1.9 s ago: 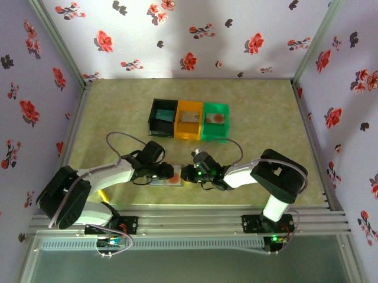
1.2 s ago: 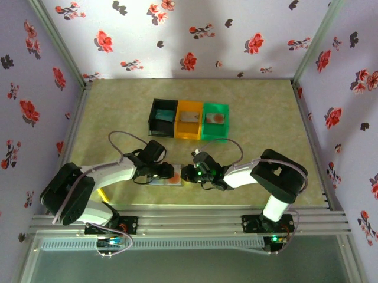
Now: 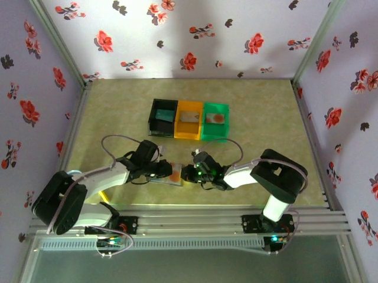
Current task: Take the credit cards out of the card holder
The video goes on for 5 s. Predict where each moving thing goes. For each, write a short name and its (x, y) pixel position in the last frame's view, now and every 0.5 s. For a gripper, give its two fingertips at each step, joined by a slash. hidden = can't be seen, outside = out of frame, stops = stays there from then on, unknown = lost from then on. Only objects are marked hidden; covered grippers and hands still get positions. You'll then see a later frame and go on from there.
robot's right gripper: (181, 174)/(182, 174) (181, 174)/(182, 174) (180, 174)/(182, 174) (179, 174)/(181, 175) (179, 170)/(180, 170) (176, 167)/(177, 167) (180, 169)/(180, 169) (183, 170)/(183, 170) (181, 171)/(182, 171) (178, 172)/(179, 172) (177, 173)/(178, 173)

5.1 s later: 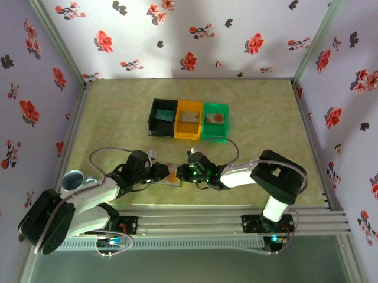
white card with red circles: (172, 173) (171, 172) (170, 172) (168, 171) (168, 167) (170, 167) (172, 165) (176, 163) (182, 161) (192, 156) (190, 168)
robot's left gripper: (168, 172)/(170, 171) (167, 170)/(168, 169) (166, 169)/(166, 169) (163, 167)/(164, 167) (162, 164)/(163, 164) (165, 165)/(165, 165) (166, 163)/(167, 162) (166, 163)/(166, 163) (164, 166)/(167, 164) (154, 159)/(167, 157) (164, 161)/(176, 159)
robot's right gripper: (177, 173)/(178, 173) (176, 172)/(177, 173) (176, 172)/(177, 173) (177, 173)/(178, 173) (177, 168)/(183, 168) (178, 163)/(184, 164) (175, 163)/(179, 165) (175, 163)/(176, 164) (176, 164)/(176, 164) (195, 155)/(195, 155) (193, 168)/(193, 167)

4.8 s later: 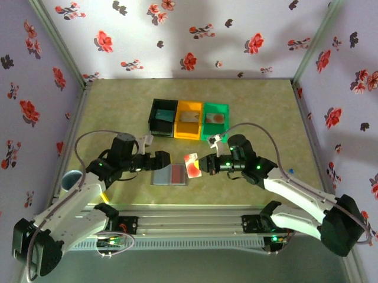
white card with red circles: (193, 166) (187, 173) (186, 175) (184, 176) (183, 178) (185, 167) (188, 158) (192, 159) (191, 162) (190, 164) (189, 169)
robot's left gripper: (158, 161)/(171, 159) (174, 166)/(184, 166) (179, 167)/(185, 168) (183, 167)/(184, 167) (183, 167)/(184, 167) (180, 159)/(181, 159) (185, 149)/(185, 149) (186, 148)/(186, 148) (184, 149)/(188, 148) (178, 157)/(185, 159) (177, 170)/(183, 172)
robot's right gripper: (196, 163)/(196, 163) (190, 171)/(190, 171) (188, 174)/(188, 174) (187, 175)/(187, 175) (186, 176)/(187, 175) (195, 167)/(200, 164) (196, 161)/(200, 160) (195, 160)/(197, 159) (198, 158)/(198, 158) (201, 160)/(201, 160) (194, 170)/(194, 170)

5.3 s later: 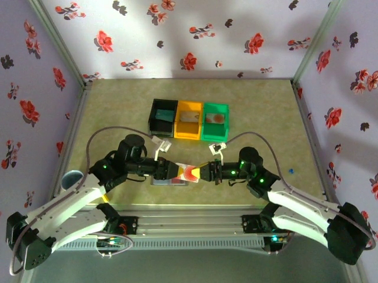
white card with red circles: (187, 173) (187, 173) (187, 168) (188, 165) (190, 164) (203, 144) (216, 122) (218, 117) (219, 116) (218, 116) (216, 116)
robot's left gripper: (180, 169)/(183, 171) (183, 170)/(183, 170) (183, 166)/(183, 166) (184, 164)/(184, 164) (177, 159)/(182, 159) (153, 136)/(167, 135) (133, 129)/(153, 128) (123, 130)/(146, 132) stops
robot's right gripper: (193, 172)/(193, 171) (193, 172)/(193, 172) (195, 170)/(197, 167) (196, 169)/(196, 168) (198, 168)/(198, 167) (209, 147)/(209, 147) (220, 125)/(220, 125) (220, 117)/(220, 117) (220, 117)/(220, 117) (216, 115)/(217, 115) (215, 115)/(216, 115)

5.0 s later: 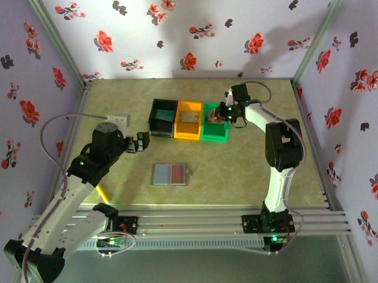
robot's left gripper: (122, 131)/(145, 133) (122, 131)/(145, 133) (122, 131)/(145, 133) (122, 131)/(145, 133) (122, 131)/(145, 133) (122, 131)/(145, 133) (129, 134)/(151, 136) (135, 149)/(156, 148) (136, 170)/(156, 164) (138, 179)/(159, 173) (137, 184)/(158, 179)
robot's right gripper: (215, 115)/(216, 115) (216, 116)/(216, 116) (216, 116)/(216, 116) (216, 114)/(219, 115) (217, 111)/(220, 113) (218, 111)/(221, 112) (209, 115)/(213, 116) (194, 155)/(198, 155) (181, 171)/(187, 171) (179, 175)/(185, 175) (179, 173)/(185, 173)

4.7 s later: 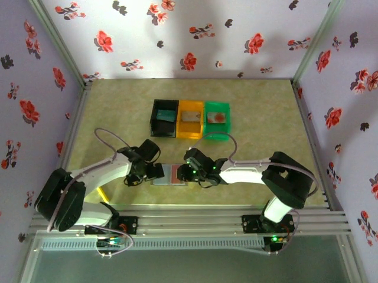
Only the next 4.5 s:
robot's right gripper: (179, 174)/(185, 175) (179, 172)/(185, 173) (180, 173)/(186, 174) (181, 173)/(186, 174) (181, 174)/(186, 174) (182, 174)/(185, 174) (182, 173)/(184, 174) (180, 172)/(182, 172) (178, 170)/(180, 170) (176, 170)/(179, 171)

